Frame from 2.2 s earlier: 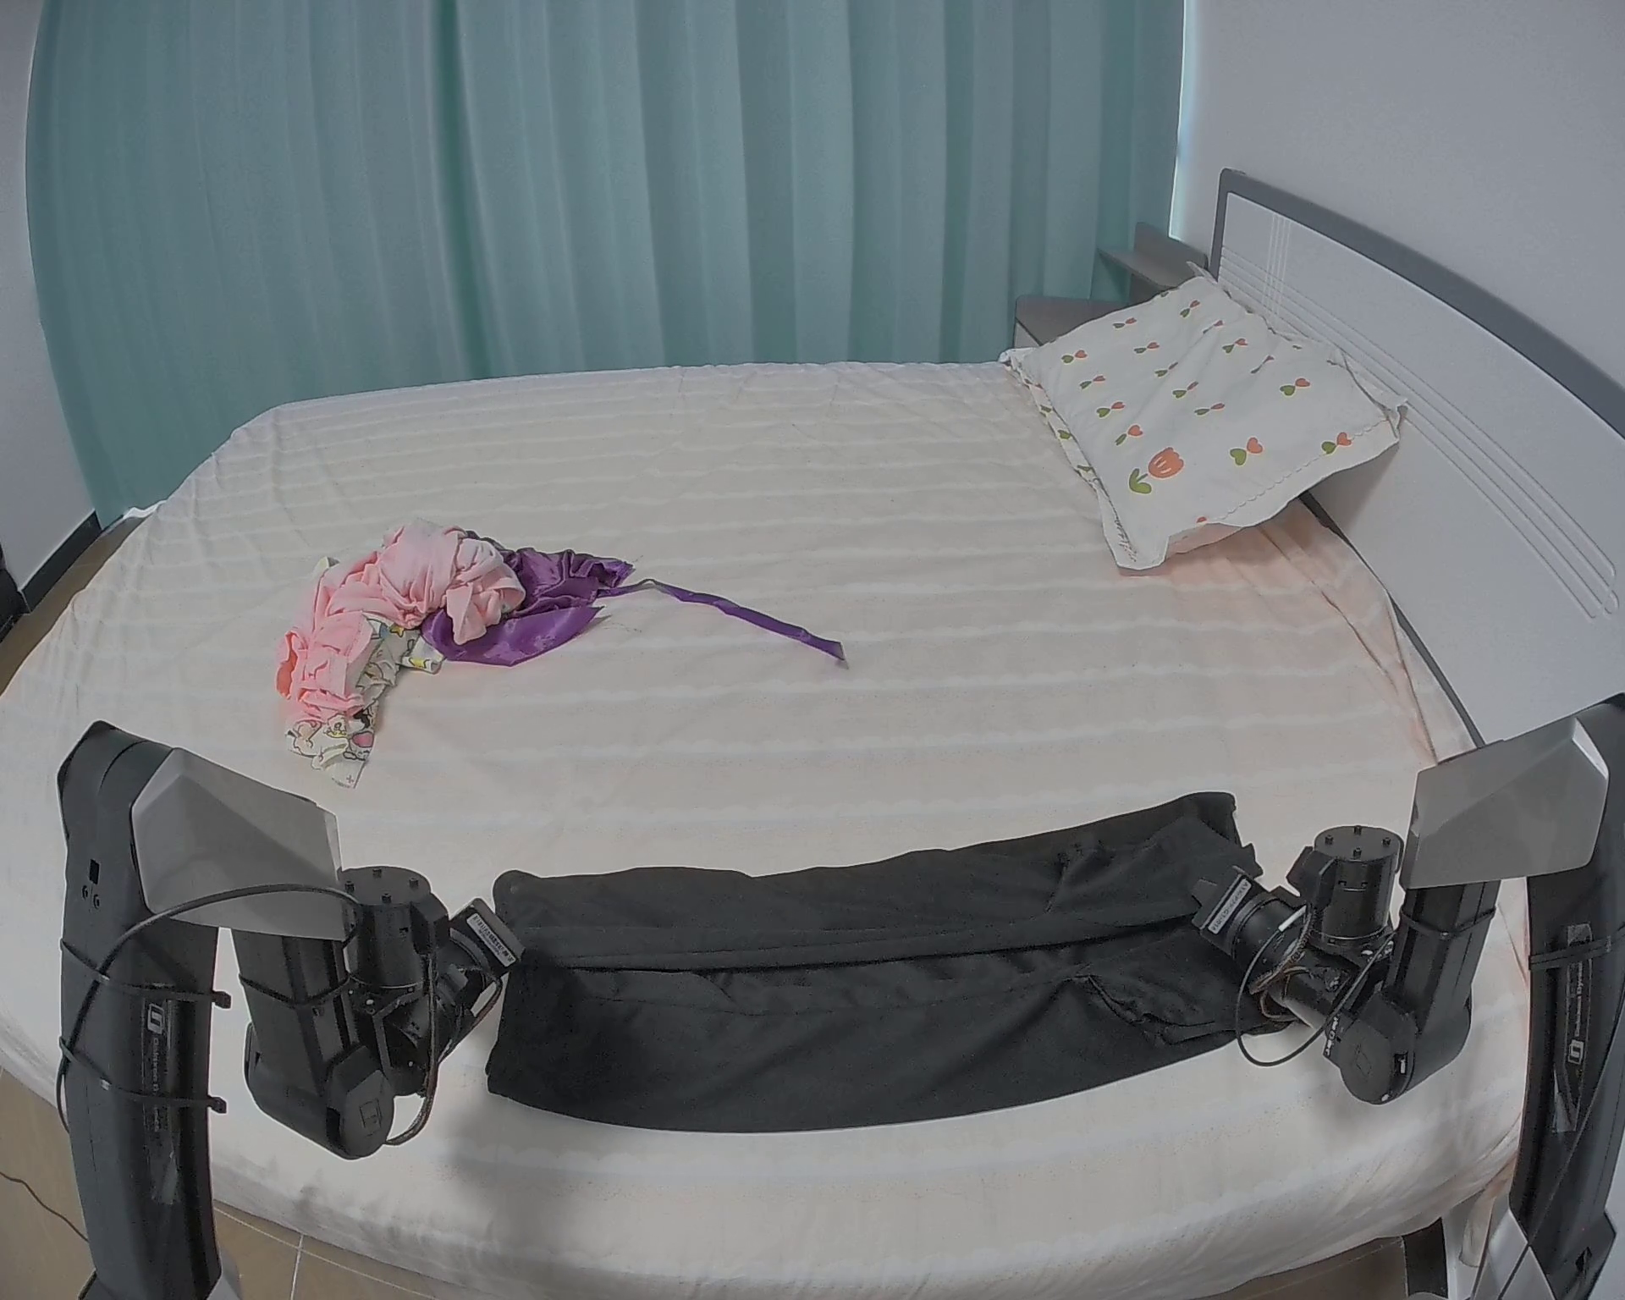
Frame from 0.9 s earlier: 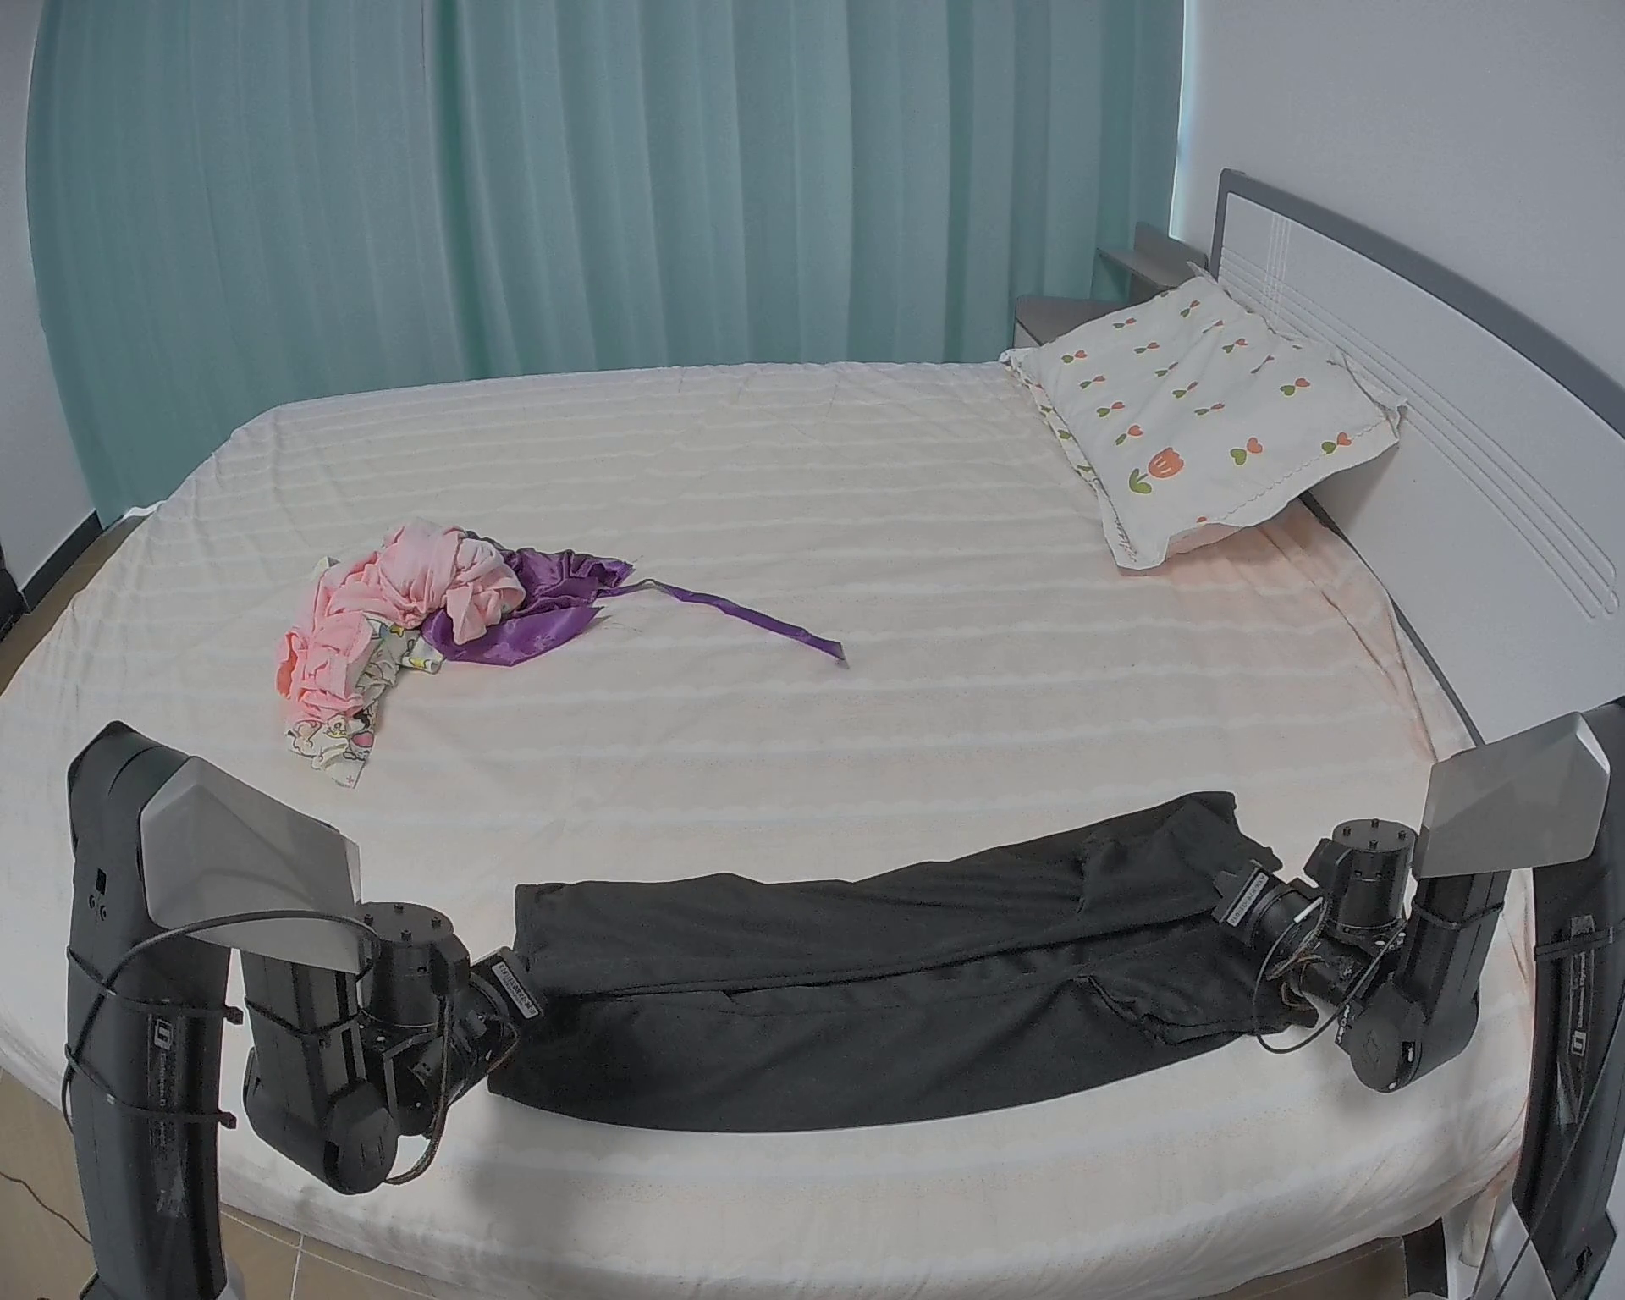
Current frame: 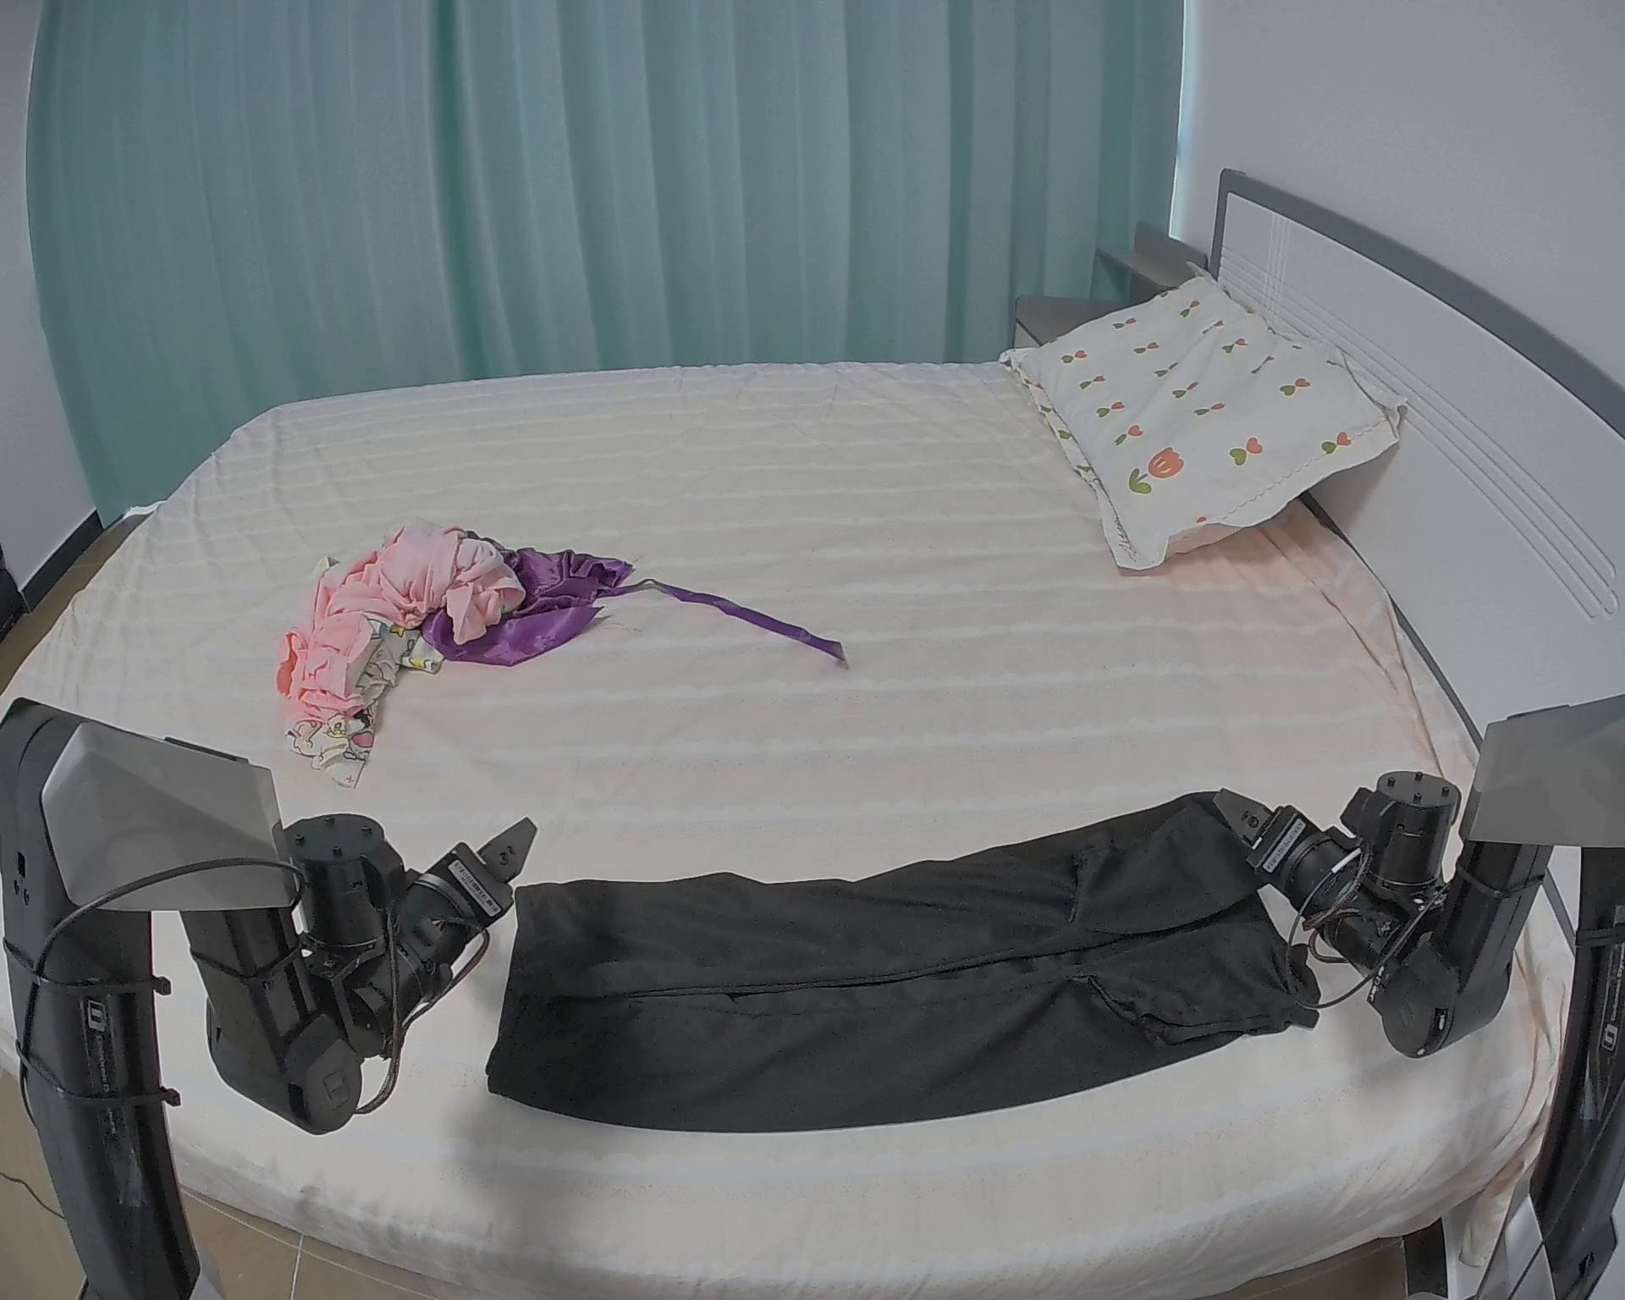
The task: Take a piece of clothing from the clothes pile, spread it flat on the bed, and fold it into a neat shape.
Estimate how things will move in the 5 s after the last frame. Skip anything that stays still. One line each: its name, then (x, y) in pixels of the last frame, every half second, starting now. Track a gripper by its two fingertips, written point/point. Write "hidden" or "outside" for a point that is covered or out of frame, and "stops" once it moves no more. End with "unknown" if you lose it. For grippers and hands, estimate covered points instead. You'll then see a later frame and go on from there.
robot's left gripper: (453, 887)/(529, 827) (494, 900)/(566, 844) (507, 906)/(569, 859) (504, 874)/(508, 870) (485, 862)/(489, 858) (486, 862)/(490, 858) (485, 866)/(488, 863) (483, 870)/(486, 866) (484, 893)/(487, 889) (505, 944)/(510, 942) (517, 939)/(522, 938)
robot's right gripper: (1225, 794)/(1289, 847) (1211, 812)/(1268, 868) (1206, 816)/(1263, 872) (1209, 815)/(1266, 871) (1212, 819)/(1269, 875) (1208, 829)/(1265, 884) (1235, 888)/(1239, 892) (1214, 870)/(1270, 916) (1229, 826)/(1291, 880) (1228, 836)/(1289, 891) (1226, 839)/(1286, 893)

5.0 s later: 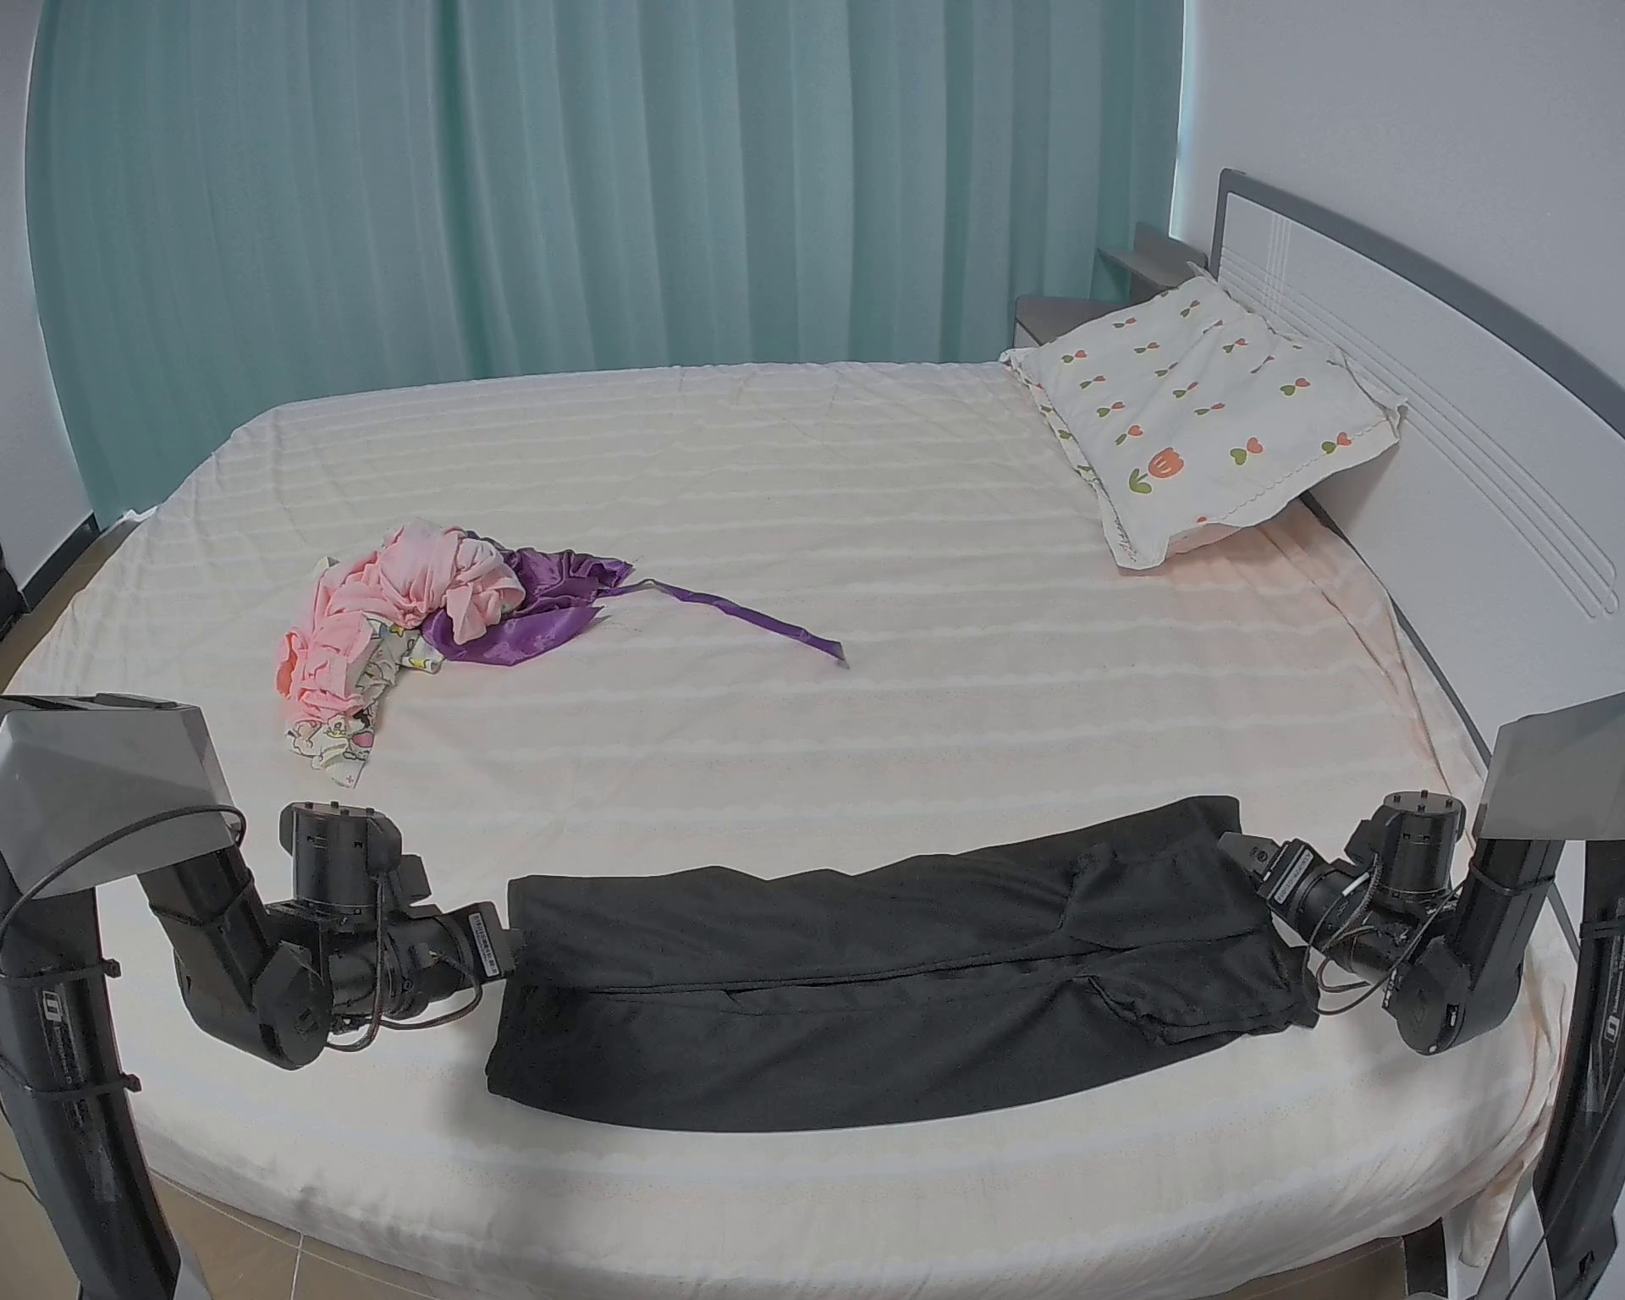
robot's left gripper: (517, 939)/(522, 938) (448, 936)/(490, 921) (436, 937)/(523, 905) (456, 951)/(544, 923) (493, 965)/(581, 941) (512, 972)/(601, 951) (514, 961)/(607, 945) (517, 987)/(610, 972) (535, 962)/(584, 953) (537, 964)/(544, 962) (486, 942)/(493, 941)

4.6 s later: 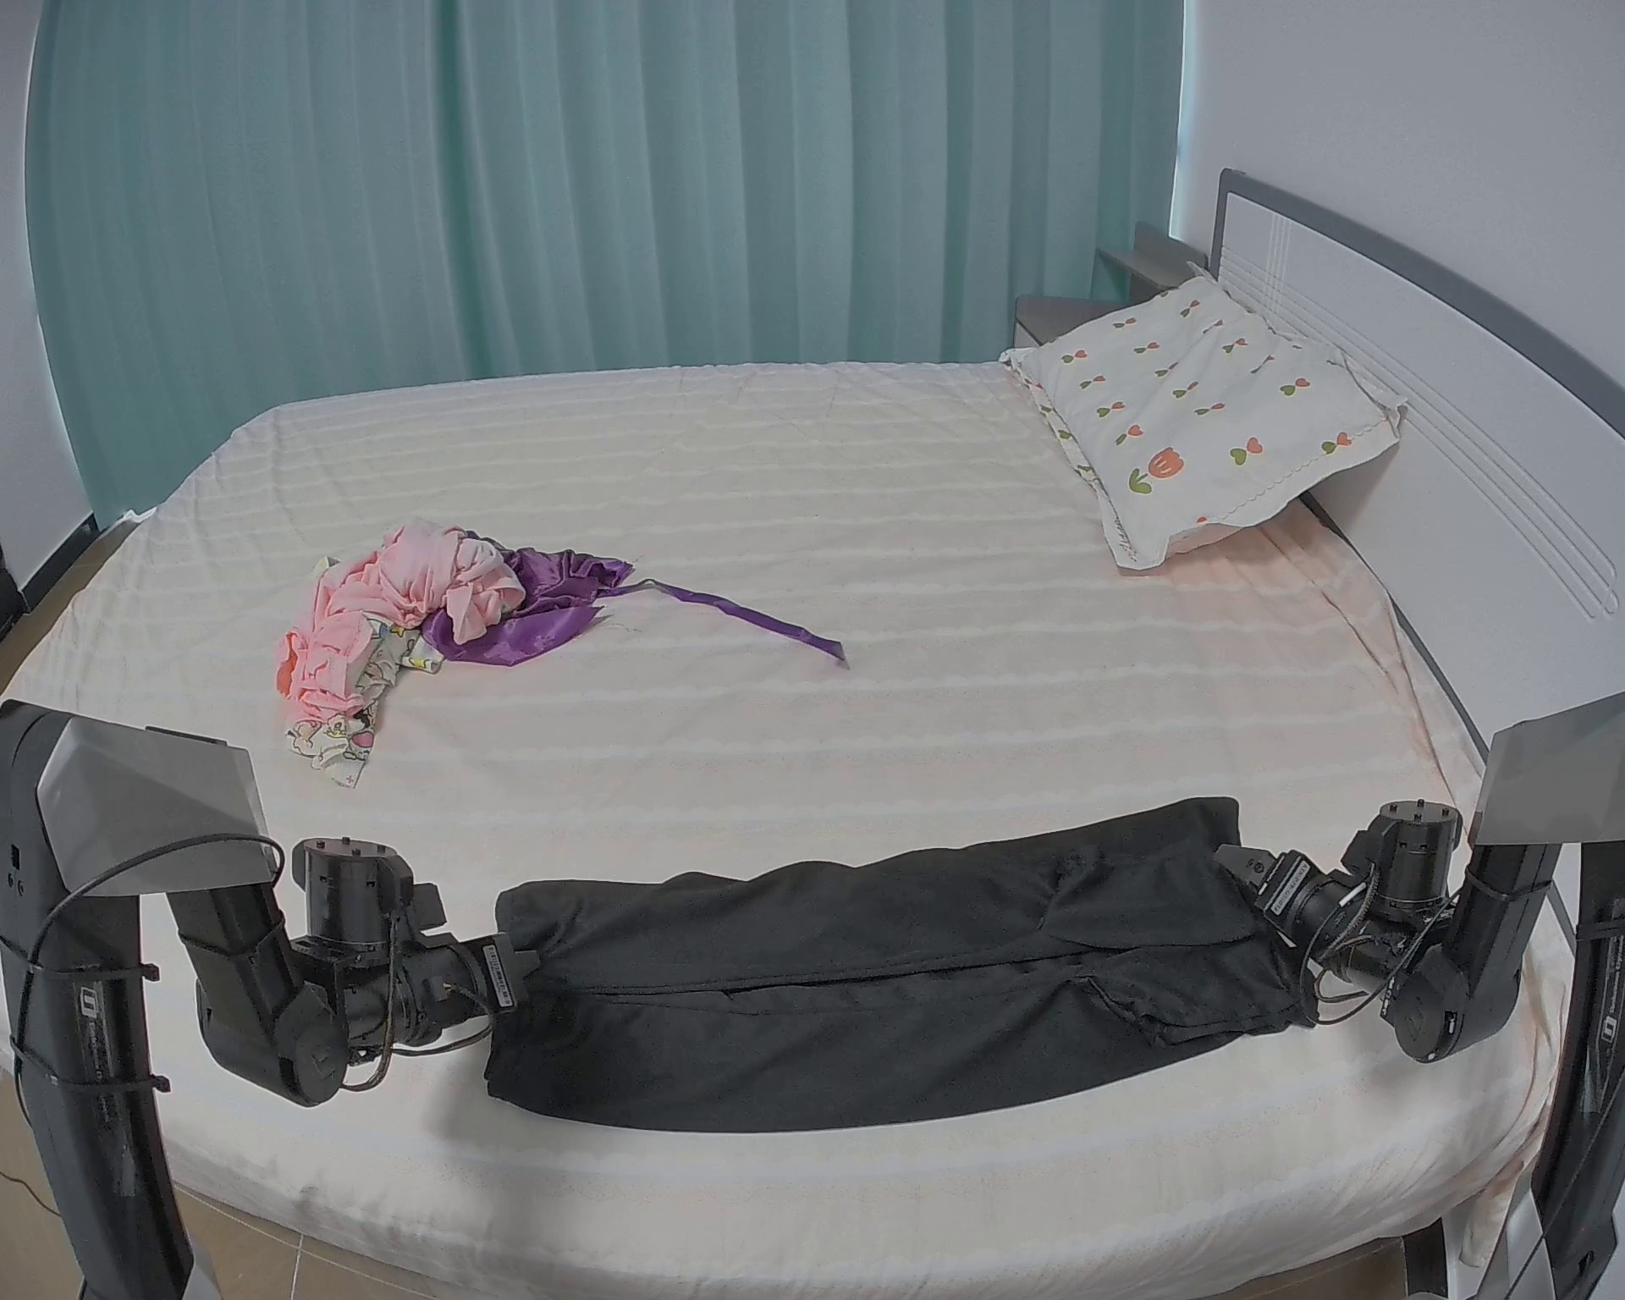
black trousers: (901, 978) (891, 980) (845, 983) (747, 985) (734, 988) (764, 985) (767, 988) (741, 995) (785, 1000) stops
robot's left gripper: (529, 960)/(536, 958) (479, 940)/(486, 938) (412, 915)/(418, 912) (309, 884)/(313, 880) (313, 853)/(318, 849) (458, 854)/(466, 851) (590, 845)/(600, 843) (705, 870)/(716, 867) (848, 882)/(860, 880) (911, 884)/(923, 882) (899, 901)/(1023, 874)

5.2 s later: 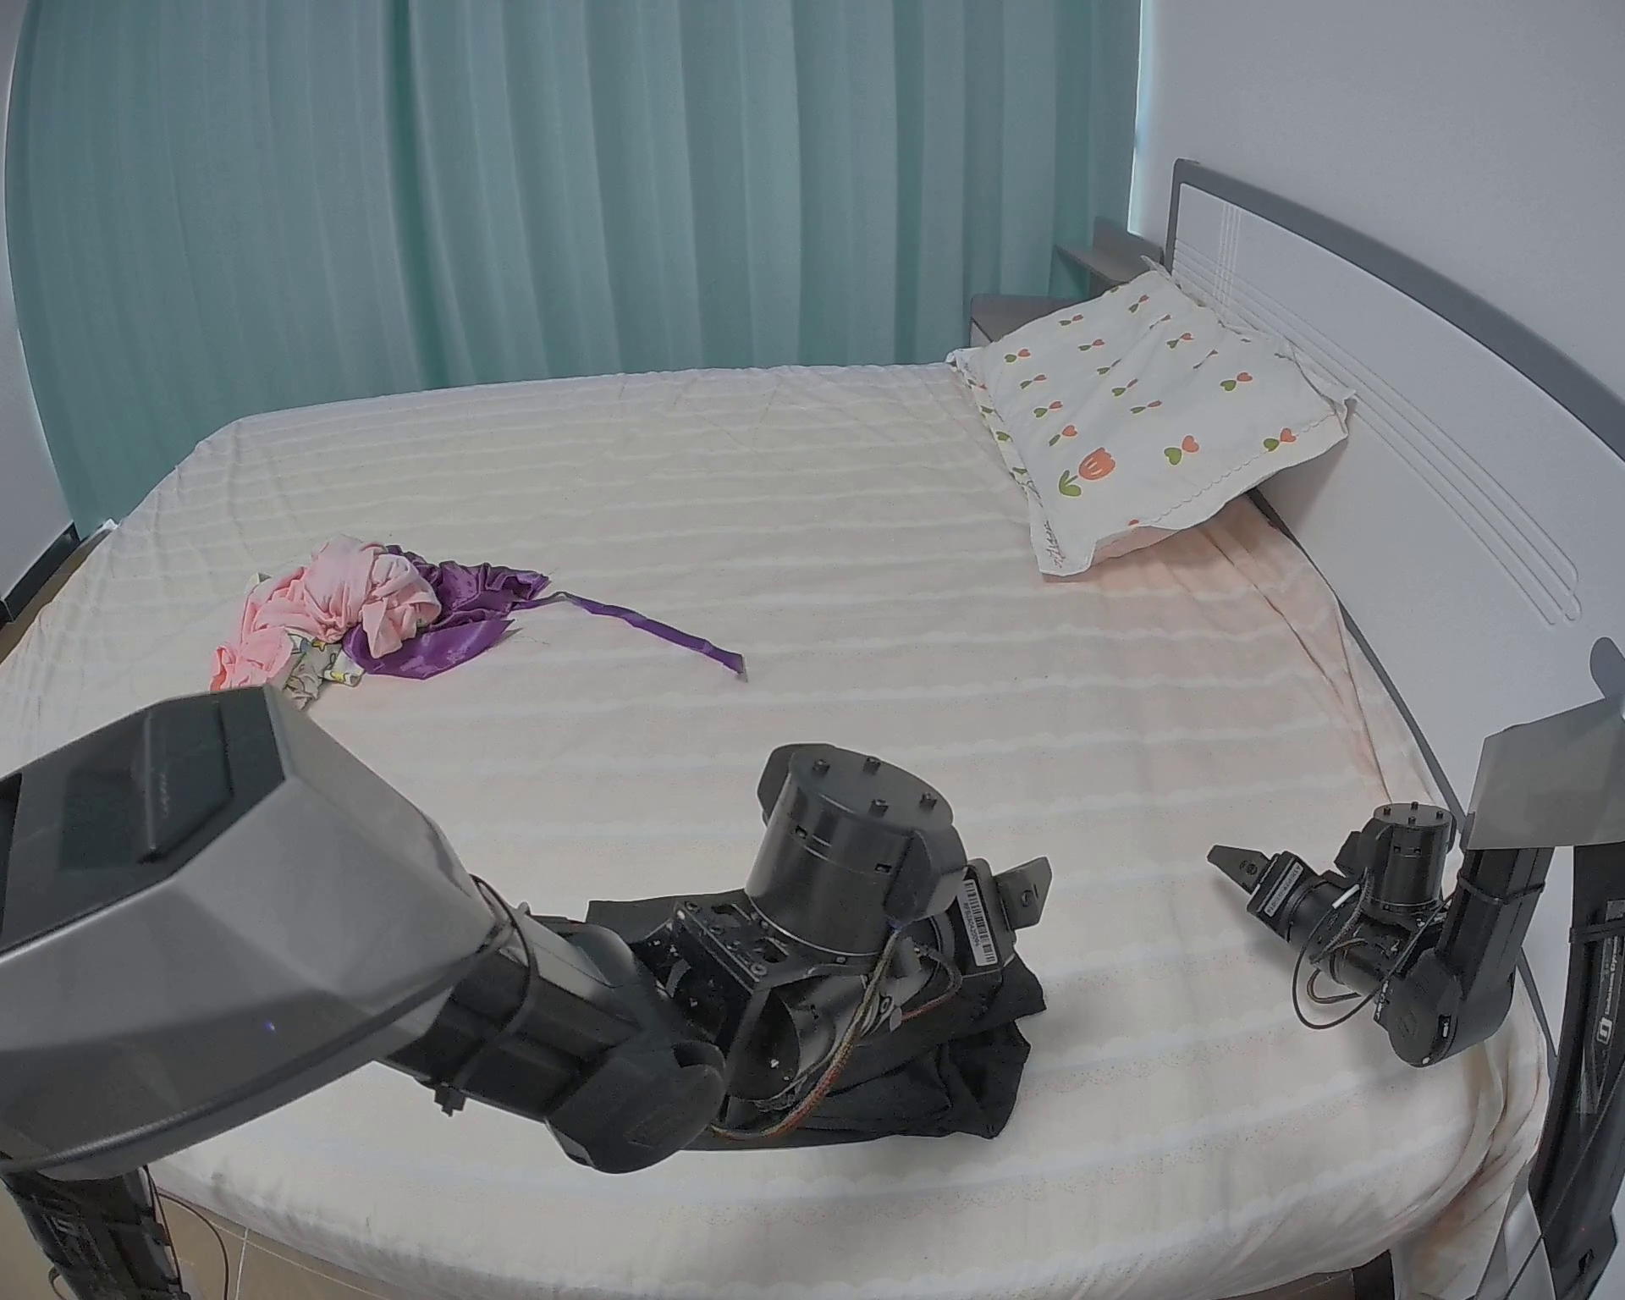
black trousers: (792, 1010) (795, 990) (799, 970) (835, 961) (895, 960) (956, 967) (976, 970) (973, 970) (985, 976) (990, 974) (996, 989)
robot's left gripper: (890, 905)/(1038, 869) (699, 973)/(828, 919) (610, 1014)/(716, 940) (583, 995)/(680, 914) (560, 984)/(645, 898) (564, 1009)/(646, 923) (565, 1015)/(647, 930) stops
robot's right gripper: (1215, 852)/(1276, 904) (1209, 854)/(1271, 906) (1196, 858)/(1260, 908) (1187, 852)/(1252, 900) (1082, 841)/(1169, 873) (999, 897)/(1100, 891) (1067, 912)/(1073, 912) (1134, 978)/(1139, 976) (1185, 1045)/(1190, 1042) (1162, 1073)/(1234, 1029) (1154, 932)/(1245, 921)

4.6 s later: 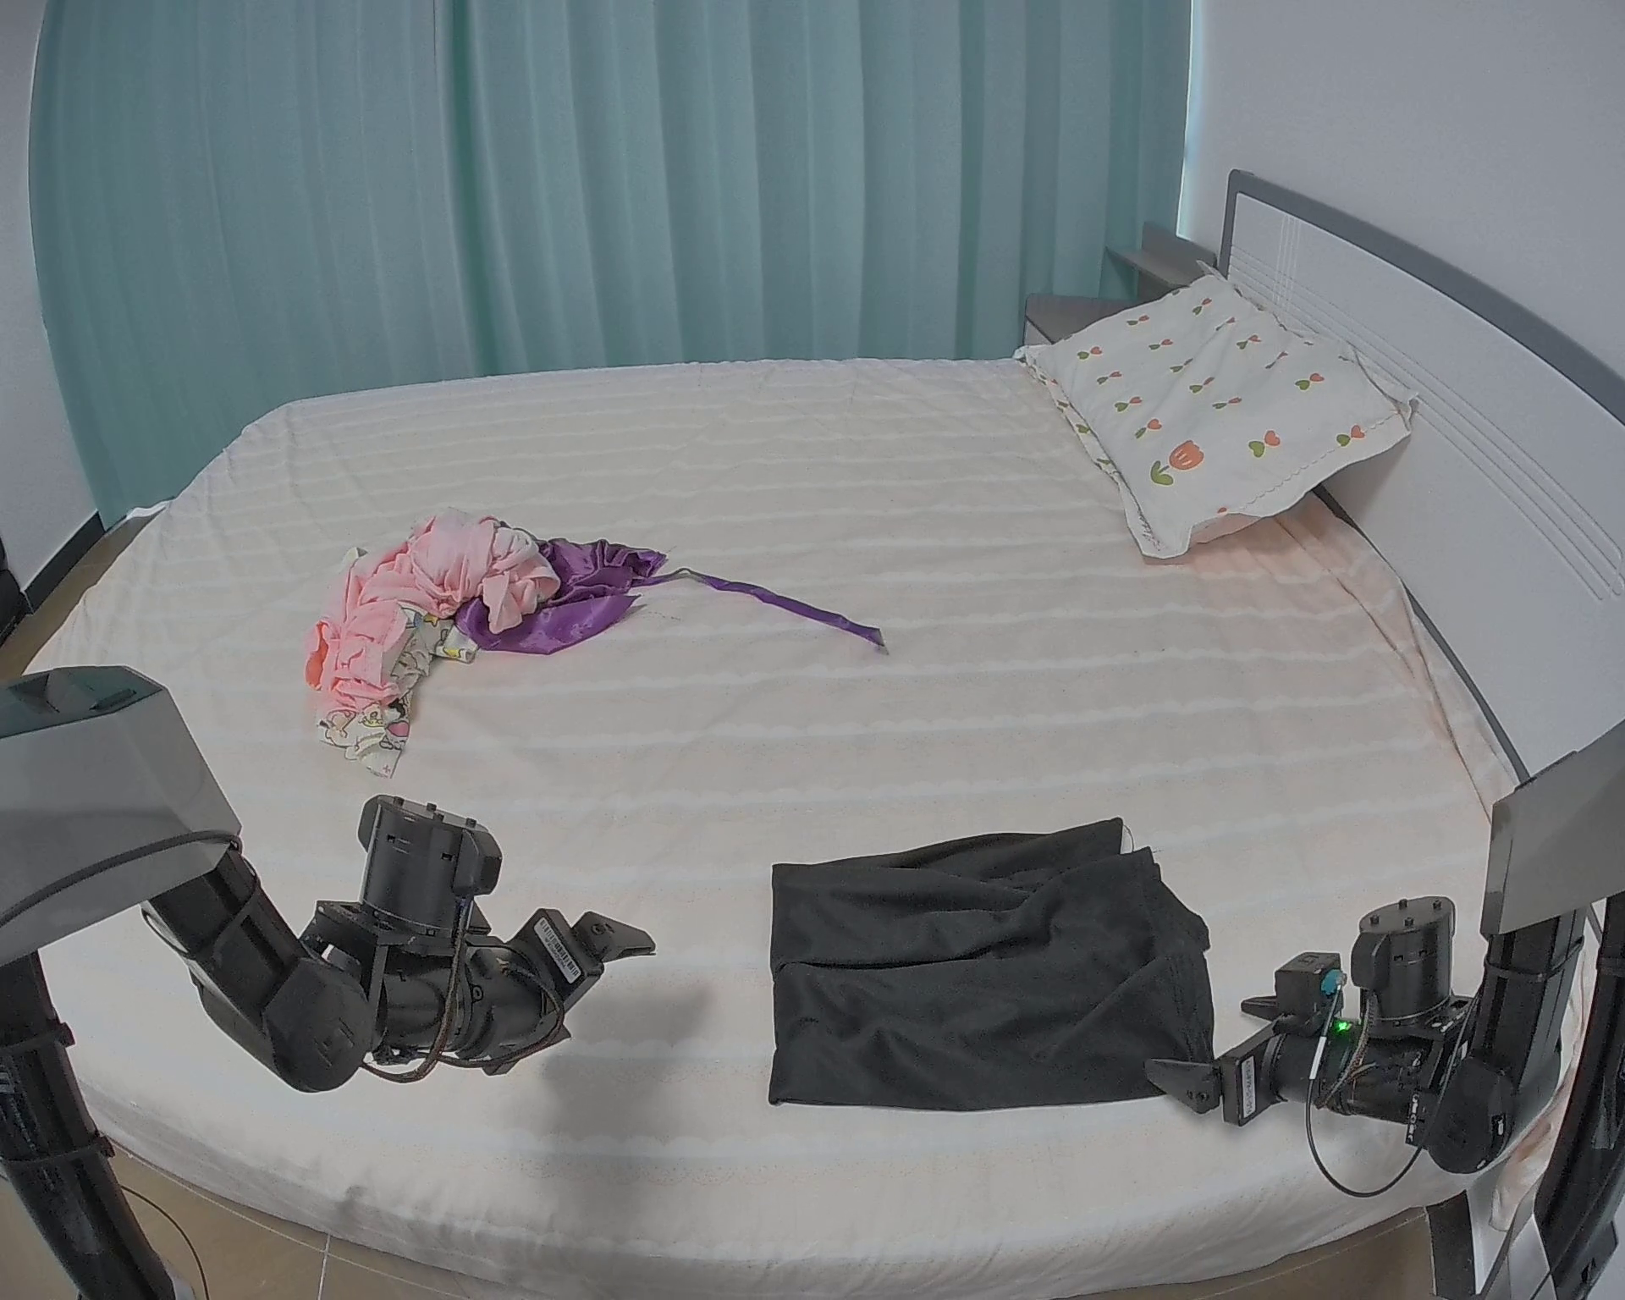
black trousers: (990, 972) (998, 994) (1003, 1013) (1003, 1013) (1006, 1010) (1011, 1001) (1012, 997) (1011, 996) (1007, 977) (1000, 949) (999, 940)
robot's left gripper: (567, 1028)/(650, 945) (572, 1006)/(652, 922) (576, 1010)/(655, 929) (579, 1012)/(658, 931) (580, 1009)/(658, 927) (585, 1001)/(656, 911) (584, 1000)/(655, 910) (584, 1002)/(655, 912) stops
robot's right gripper: (1154, 1061)/(1248, 1006) (1151, 888)/(1239, 892) (1124, 851)/(1205, 880) (1142, 894)/(1155, 898) (1154, 861)/(1159, 863) (1160, 835)/(1164, 837) (1174, 816)/(1178, 818) (1165, 802)/(1197, 830) (1161, 898)/(1228, 927) (1171, 943)/(1233, 965) (1165, 976)/(1201, 985)

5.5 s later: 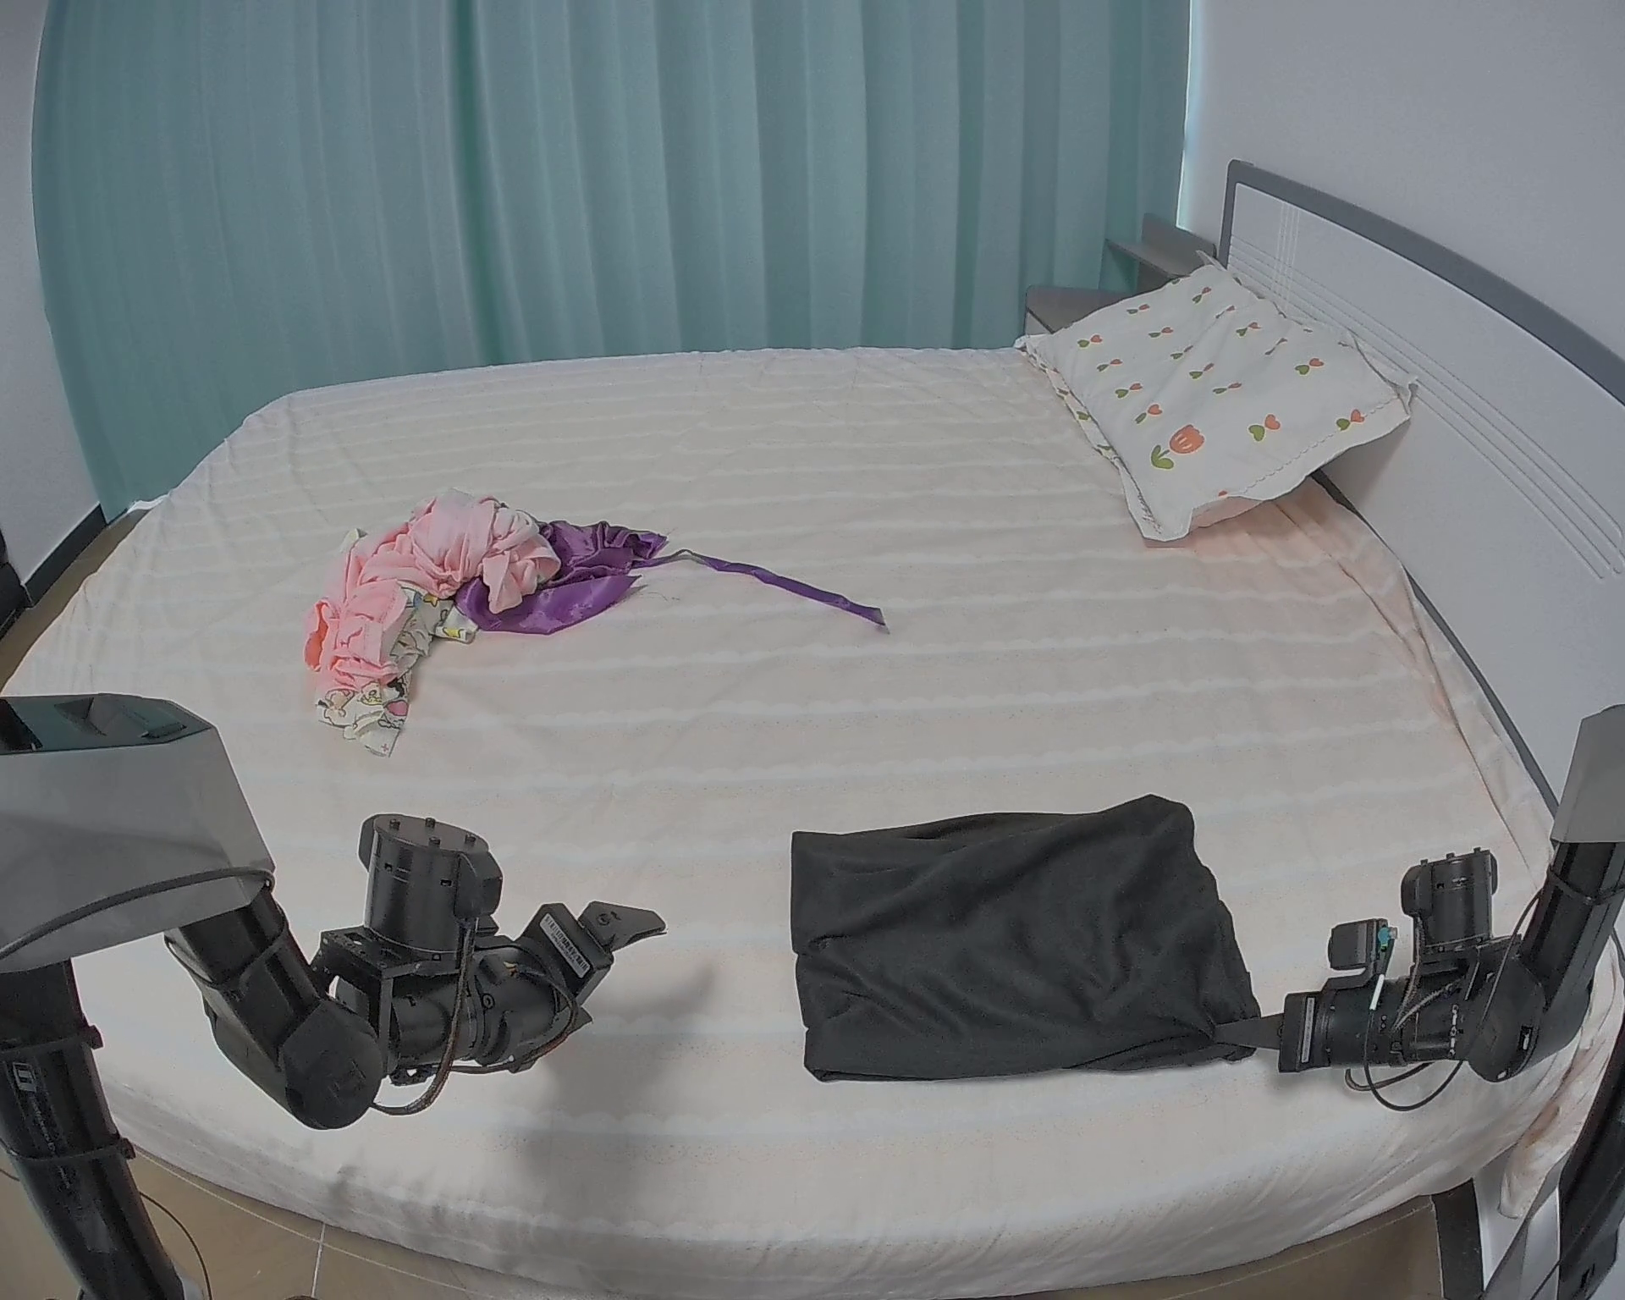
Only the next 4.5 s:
black trousers: (1018, 945) (1021, 951) (1023, 957) (1033, 978) (1042, 1000) (1049, 1006) (996, 1008) (942, 1021) (924, 1031) (923, 1030)
robot's left gripper: (588, 1013)/(661, 925) (588, 1012)/(661, 924) (589, 1011)/(662, 924) (589, 1014)/(663, 928) (590, 1017)/(664, 931) (592, 1020)/(666, 935) (608, 1029)/(685, 945) (631, 961)/(714, 882) (666, 940)/(759, 885) (728, 899)/(734, 895)
robot's right gripper: (1218, 1031)/(1223, 1030) (1203, 1037)/(1252, 1027) (1204, 911)/(1262, 940) (1153, 835)/(1204, 885) (1196, 844)/(1199, 848) (1185, 807)/(1226, 867) (1196, 818)/(1238, 881) (1193, 827)/(1235, 888) (1188, 843)/(1233, 902) (1174, 864)/(1226, 915)

